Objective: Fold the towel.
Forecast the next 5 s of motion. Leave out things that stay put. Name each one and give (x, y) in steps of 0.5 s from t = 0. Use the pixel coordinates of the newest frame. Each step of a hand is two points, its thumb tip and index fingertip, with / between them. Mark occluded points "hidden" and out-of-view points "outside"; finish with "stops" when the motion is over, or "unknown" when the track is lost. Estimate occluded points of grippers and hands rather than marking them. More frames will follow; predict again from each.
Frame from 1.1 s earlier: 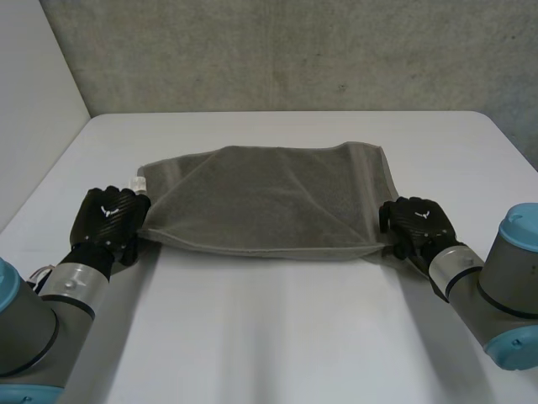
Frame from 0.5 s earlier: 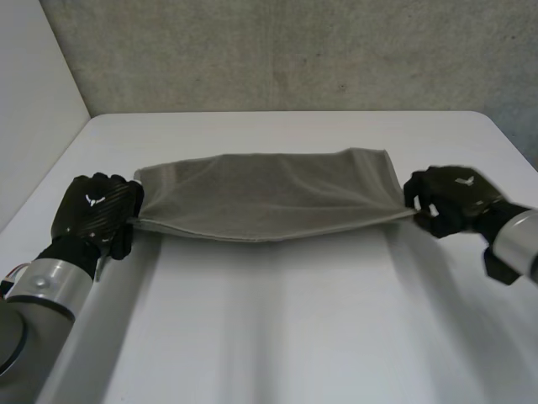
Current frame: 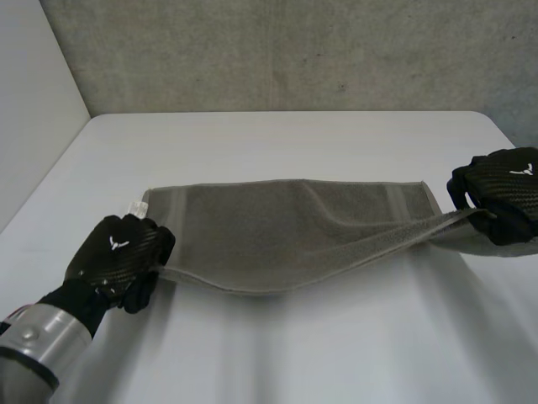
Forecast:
grey towel: (294, 229) (304, 224) (298, 216) (298, 215) (298, 214) (332, 219) (336, 221) (318, 226) (331, 233) (345, 241) (326, 236)
left robot hand: (154, 274)/(163, 261) (182, 205)/(191, 193) (191, 197)/(200, 171) (183, 224)/(195, 170) (176, 252)/(190, 170) (178, 243)/(190, 159) (180, 244)/(192, 157) (191, 246)/(205, 158) (196, 235)/(212, 144) (202, 224)/(219, 130) (246, 200)/(260, 104)
right robot hand: (472, 218)/(463, 209) (422, 186)/(414, 177) (410, 191)/(399, 172) (423, 223)/(406, 188) (435, 255)/(414, 204) (509, 217)/(502, 201) (327, 153)/(315, 136) (304, 209)/(277, 175) (343, 210)/(319, 181) (382, 211)/(361, 186) (299, 256)/(276, 230)

